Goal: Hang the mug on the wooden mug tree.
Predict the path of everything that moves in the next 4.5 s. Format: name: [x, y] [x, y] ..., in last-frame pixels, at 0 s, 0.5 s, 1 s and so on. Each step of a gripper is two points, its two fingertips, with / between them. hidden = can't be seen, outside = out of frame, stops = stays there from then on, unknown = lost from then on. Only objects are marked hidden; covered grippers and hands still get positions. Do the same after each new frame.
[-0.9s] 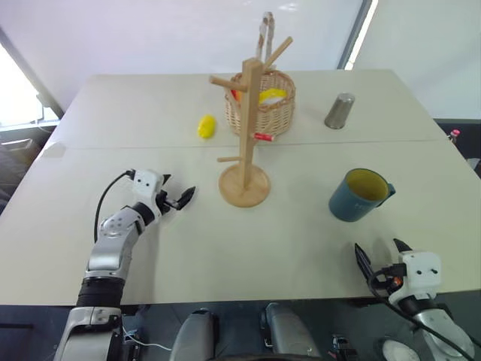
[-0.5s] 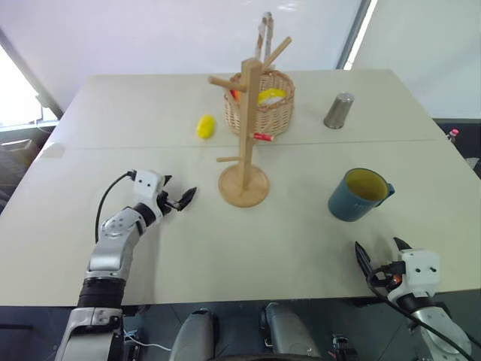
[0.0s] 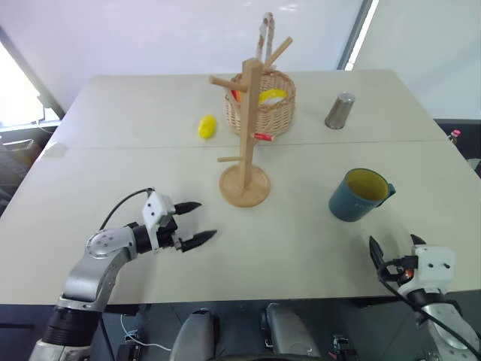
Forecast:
blue mug with yellow interior: [359, 195] [359, 195] [359, 195] [347, 191] [343, 193] [320, 193] [287, 181] [272, 172] [264, 165] [256, 159]
left gripper: [201, 204]/[217, 230] [228, 214]/[239, 247] [231, 217]/[242, 252] [230, 216]/[241, 250] [228, 210]/[240, 244] [223, 205]/[236, 238] [216, 186]/[230, 217] [209, 175]/[225, 206] [203, 167]/[221, 197] [198, 159]/[216, 189]
right gripper: [371, 235]/[411, 234] [382, 210]/[422, 210] [377, 201]/[414, 195] [361, 193]/[394, 183] [364, 189]/[373, 185] [344, 178]/[347, 173] [308, 158]/[312, 153] [290, 148]/[293, 143] [278, 141]/[281, 136] [266, 134]/[269, 129]

